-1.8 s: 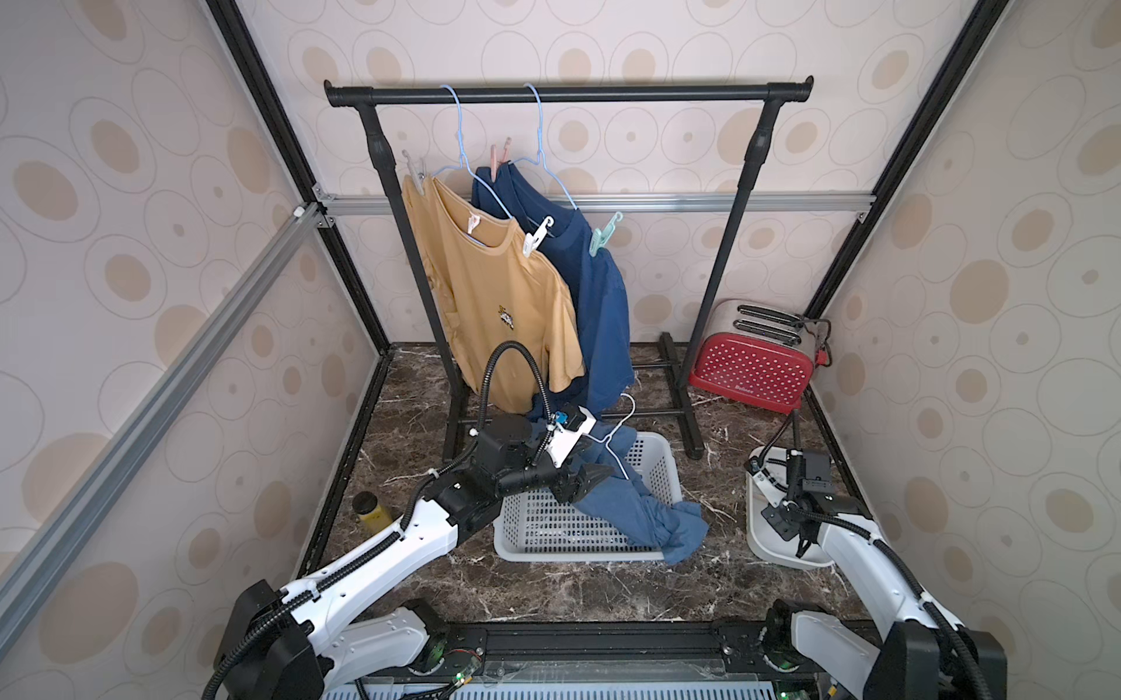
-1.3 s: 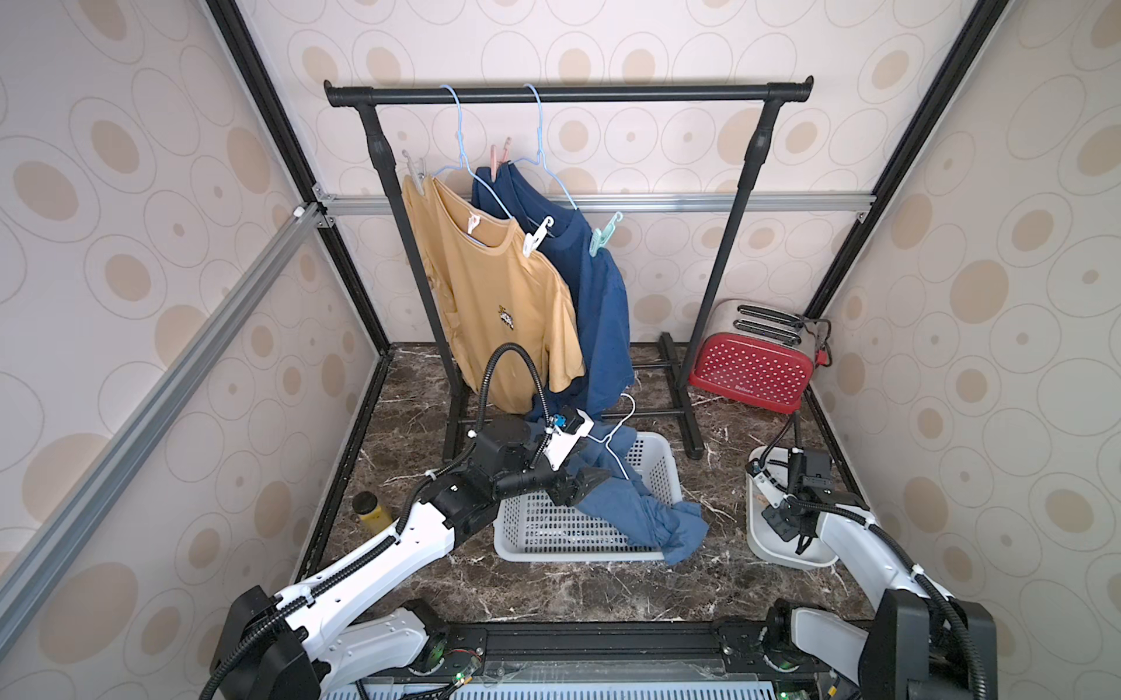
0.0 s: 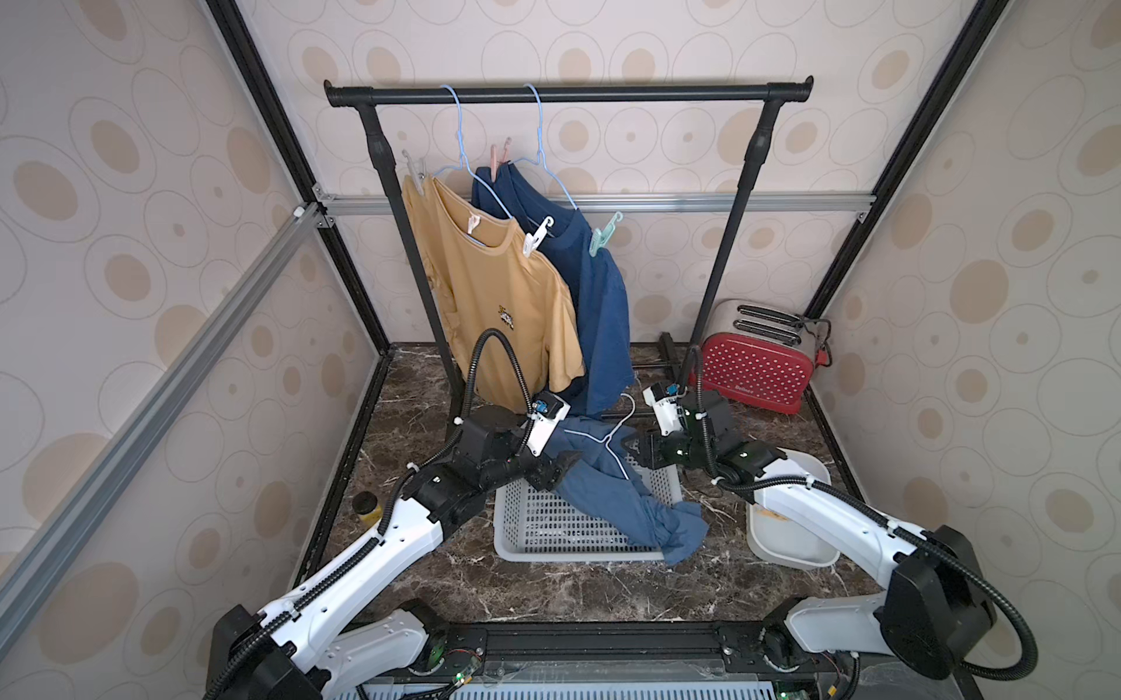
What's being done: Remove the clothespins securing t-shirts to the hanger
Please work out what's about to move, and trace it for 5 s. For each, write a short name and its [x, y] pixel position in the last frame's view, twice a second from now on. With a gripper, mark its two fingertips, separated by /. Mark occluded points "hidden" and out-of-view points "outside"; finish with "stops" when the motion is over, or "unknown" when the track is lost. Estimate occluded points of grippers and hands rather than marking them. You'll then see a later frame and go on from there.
white wire hanger: [599, 448] [599, 448] [600, 448] [615, 448] [630, 448] [637, 447] [634, 451] [633, 454] [642, 455] [649, 448] [634, 404]
left gripper: [576, 453]/[578, 460] [573, 452]/[575, 459] [569, 451]/[571, 458] [566, 446]/[567, 453] [562, 440]/[564, 447] [557, 434]/[559, 441] [559, 436]/[561, 443] [553, 432]/[555, 439] [539, 419]/[541, 426] [526, 410]/[528, 417] [516, 403]/[518, 410]
right gripper: [624, 439]/[627, 457] [612, 438]/[615, 450] [606, 436]/[607, 443] [626, 436]/[627, 443] [647, 436]/[647, 443] [655, 434]/[655, 441] [652, 437]/[652, 444] [652, 440]/[652, 447] [663, 441]/[663, 448] [672, 437]/[672, 444] [660, 398]/[660, 405]

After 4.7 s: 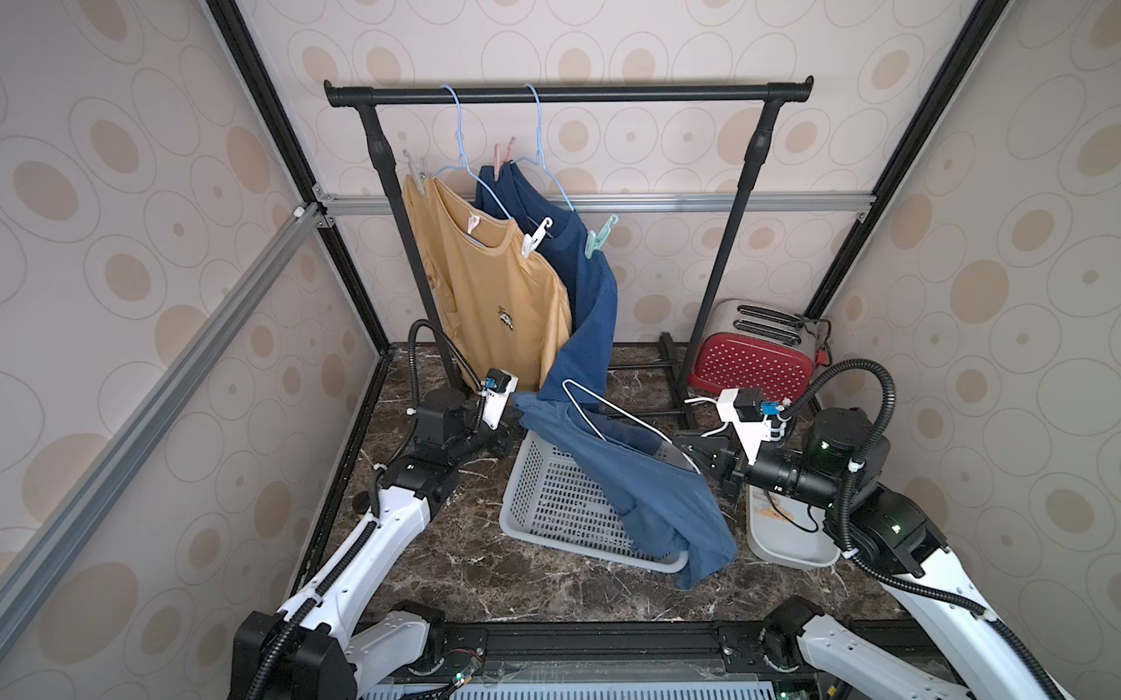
slate blue t-shirt: [639, 485] [624, 476] [600, 470] [588, 468] [592, 488] [630, 502] [654, 508] [617, 478] [618, 491] stops
white wire hanger: [650, 444] [609, 379] [566, 319] [591, 304] [641, 315] [669, 312] [670, 314] [676, 312] [691, 318] [694, 325] [713, 388]
left gripper: [522, 408]/[524, 415] [512, 399]/[514, 406] [498, 374]/[500, 381] [530, 367]/[532, 374] [634, 415]/[636, 422] [687, 442]/[689, 449] [693, 444]/[695, 451] [621, 417]/[623, 424] [623, 449]/[620, 456] [620, 465]/[602, 486] [616, 441]/[598, 467]
right gripper: [674, 436]/[674, 443] [634, 369]/[634, 376] [590, 304]/[590, 313] [617, 293]/[616, 302] [669, 308]/[667, 317] [696, 306]/[694, 315] [696, 306]/[694, 315] [702, 306]/[700, 315] [717, 310]/[715, 318] [715, 316]/[713, 325] [718, 356]/[717, 363]

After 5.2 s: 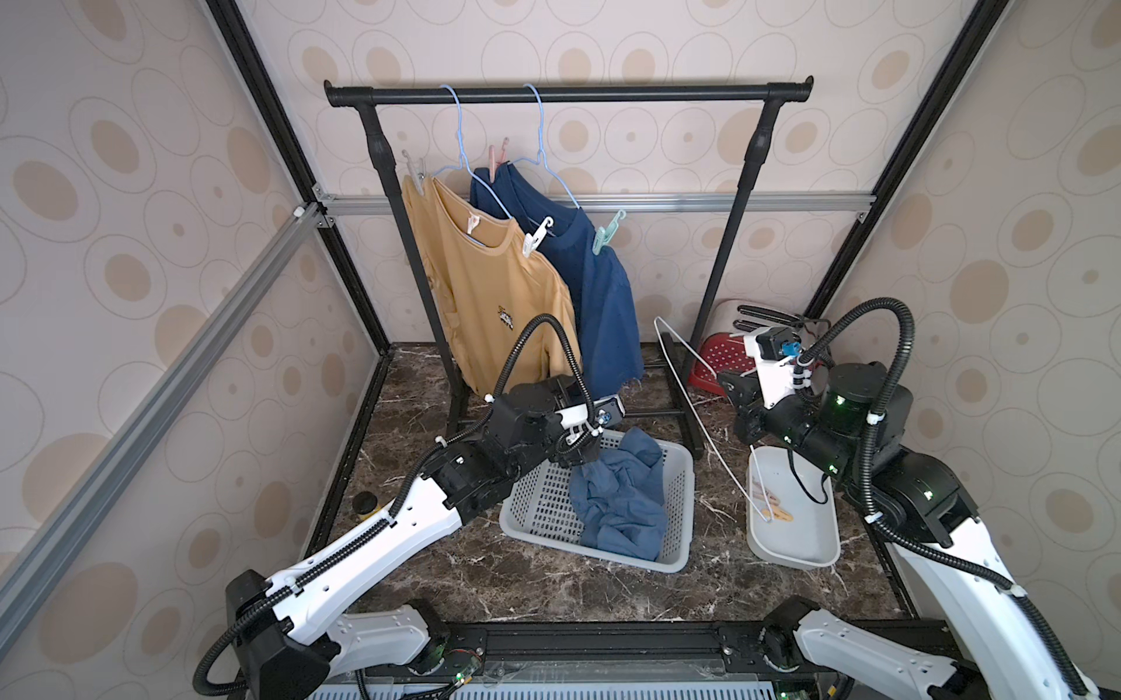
white wire hanger: [722, 415] [722, 454] [727, 466] [726, 444] [720, 427] [713, 414] [713, 402] [723, 392] [737, 353] [717, 241] [733, 188]
left gripper: [615, 430]/[597, 459] [683, 411]/[674, 441] [704, 421]/[700, 442] [704, 424]/[702, 433] [694, 414]/[692, 421] [682, 401]/[680, 408] [674, 391]/[672, 402] [673, 383]/[671, 404] [662, 383]/[655, 413] [635, 416]/[621, 442] [625, 427]/[611, 453]
right gripper: [720, 373]/[718, 380] [716, 403]/[714, 410] [717, 409]/[715, 418] [724, 411]/[715, 431] [748, 430]/[736, 450] [776, 453]/[762, 469] [792, 468]/[779, 480] [788, 469]/[781, 476] [797, 432]/[790, 437] [763, 324]/[757, 331] [761, 273]/[756, 280]

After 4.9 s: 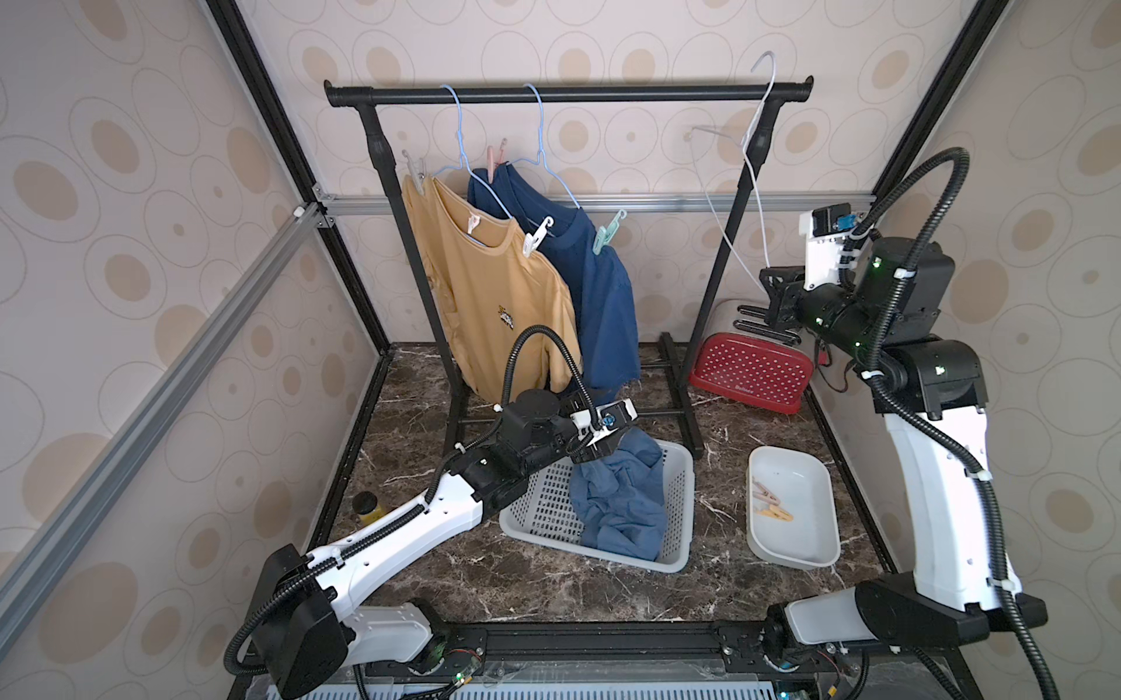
white wire hanger: [739, 185] [708, 199] [706, 194] [704, 189] [702, 189] [705, 189] [711, 189] [715, 190] stops
navy Mickey Mouse t-shirt: [564, 297] [564, 297] [564, 297] [564, 297] [564, 297] [564, 298] [567, 299] [586, 298] [606, 295] [628, 288] [660, 264]
light blue hanger: [541, 180] [541, 180] [541, 180] [541, 180] [541, 180] [541, 180] [542, 180] [564, 178] [587, 167] [620, 145] [682, 94]
mint green clothespin: [609, 231] [609, 231] [609, 231] [609, 231] [609, 231] [609, 231] [613, 229] [640, 218] [676, 208] [730, 196] [837, 170]
pink clothespin: [496, 161] [496, 161] [496, 161] [496, 161] [496, 161] [492, 162] [482, 169] [501, 177] [519, 172] [533, 142] [552, 57]
left gripper: [625, 427]/[611, 453] [625, 427]/[611, 453] [624, 427]/[610, 453] [624, 427]/[609, 453] [617, 434]/[603, 460] [610, 439]/[596, 465] [606, 443]/[592, 469] [606, 443]/[592, 469] [605, 442]/[591, 469] [597, 441]/[583, 468] [588, 443]/[574, 469]
right gripper: [765, 271]/[760, 278] [744, 278]/[737, 289] [741, 271]/[737, 301] [737, 264]/[737, 313] [639, 262]/[657, 299] [615, 264]/[630, 289] [614, 259]/[618, 267] [642, 249]/[644, 257] [679, 241]/[681, 250] [729, 235]/[730, 244] [826, 224]/[822, 234]

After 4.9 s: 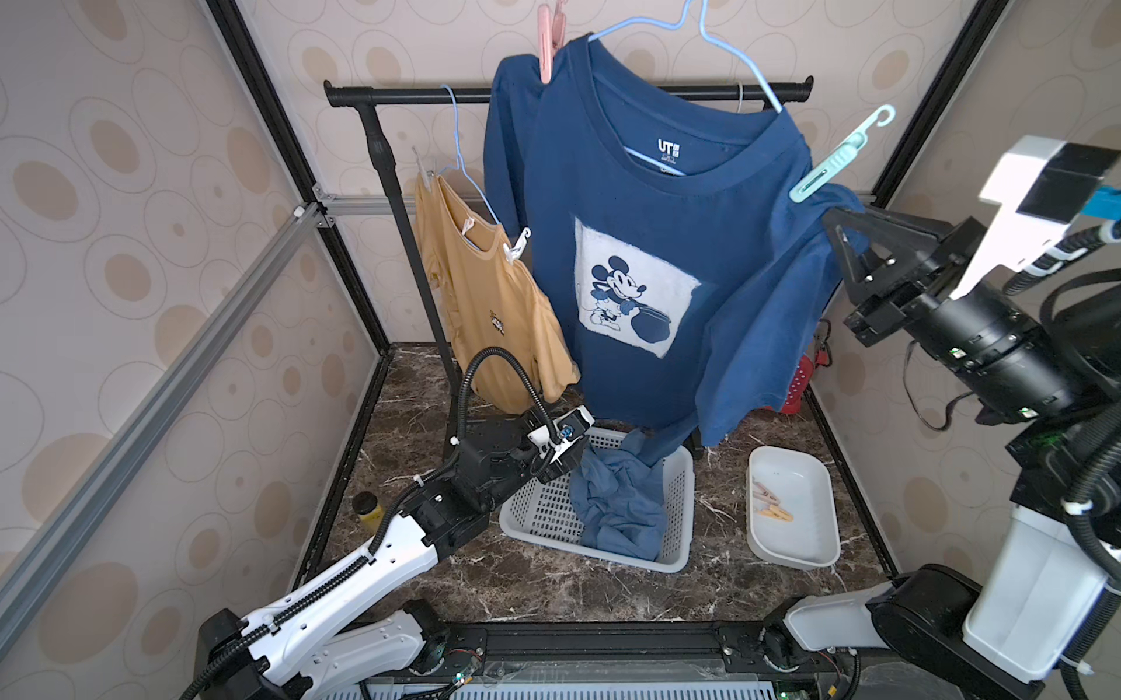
navy Mickey Mouse t-shirt: [660, 249] [656, 326] [647, 383] [635, 437] [626, 463] [622, 466] [620, 466] [620, 473] [620, 474] stops
light blue hanger: [683, 79] [676, 158] [653, 247] [614, 336] [596, 379] [592, 386] [592, 389] [592, 404] [592, 409] [593, 414] [594, 421]
mint green clothespin: [841, 154] [818, 234] [763, 305] [703, 374] [675, 408] [671, 414] [671, 415] [671, 429] [673, 432] [673, 438] [672, 446]
pink clothespin: [550, 38] [559, 133] [562, 236] [558, 334] hidden hidden hidden hidden hidden hidden hidden
left gripper: [589, 443]/[575, 469] [587, 442]/[573, 468] [586, 424]/[573, 449] [573, 400]/[582, 415] [570, 382]/[589, 390] [568, 371]/[591, 376] [575, 373]/[585, 376] [575, 380]/[582, 381] [576, 383]/[583, 385] [578, 388]/[585, 390] [580, 395]/[587, 397]
right gripper: [829, 210]/[825, 220] [813, 279]/[808, 289] [765, 340]/[762, 349] [712, 402]/[709, 410] [685, 433]/[683, 440] [681, 439]/[680, 446] [681, 439]/[680, 446] [678, 439]/[685, 459] [685, 457]/[704, 480] [675, 442]/[691, 464] [666, 435]/[680, 455]

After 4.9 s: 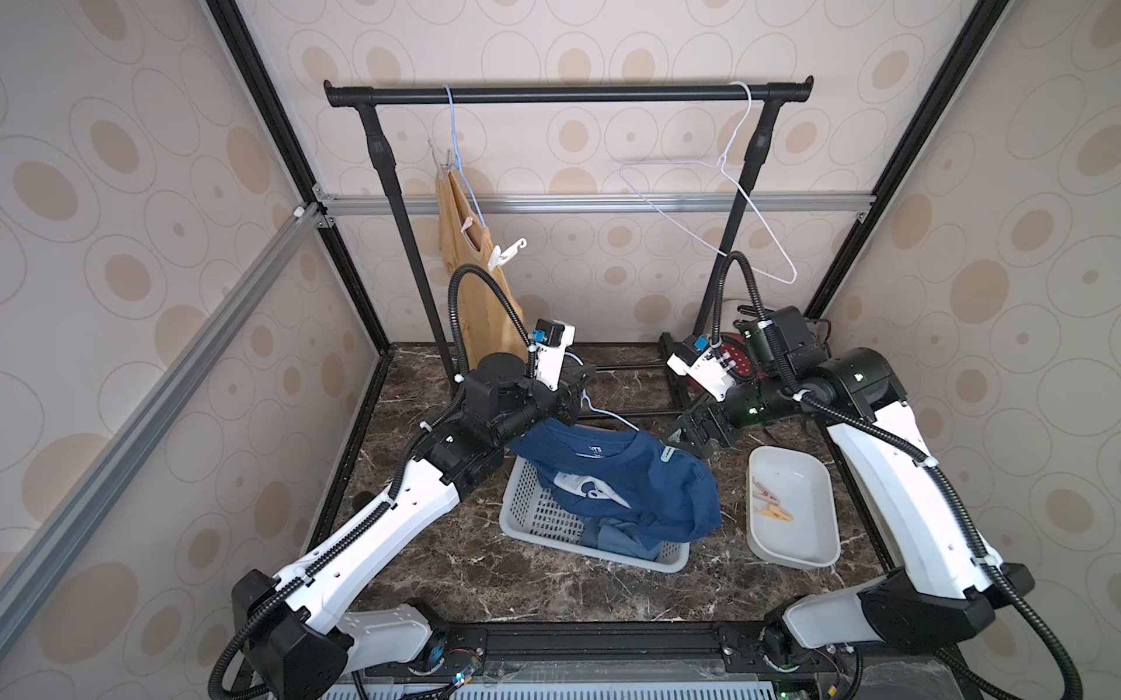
light blue hanger: [594, 418] [593, 431] [592, 439] [592, 437] [592, 437] [594, 439] [597, 443] [599, 446] [599, 446] [602, 443] [614, 444]
mint green clothespin: [673, 443] [669, 459] [667, 468] [667, 466] [669, 459] [699, 459] [771, 495] [786, 501] [783, 501] [782, 502] hidden
left gripper: [580, 392]/[587, 394] [582, 406]/[589, 408] [583, 414]/[590, 416] [583, 413]/[590, 415] [583, 413]/[590, 415] [585, 415]/[592, 416] [590, 418]/[597, 420] [592, 423]/[599, 425] [592, 423]/[599, 425] [596, 419]/[603, 421] [610, 420]/[617, 421]
right gripper: [667, 430]/[681, 452] [661, 452]/[675, 470] [658, 466]/[670, 479] [660, 466]/[669, 474] [664, 459]/[673, 466] [694, 455]/[702, 462] [764, 495]/[772, 501] [781, 501]/[790, 497] [772, 504]/[795, 497] [780, 495]/[801, 498] [735, 485]/[750, 507]

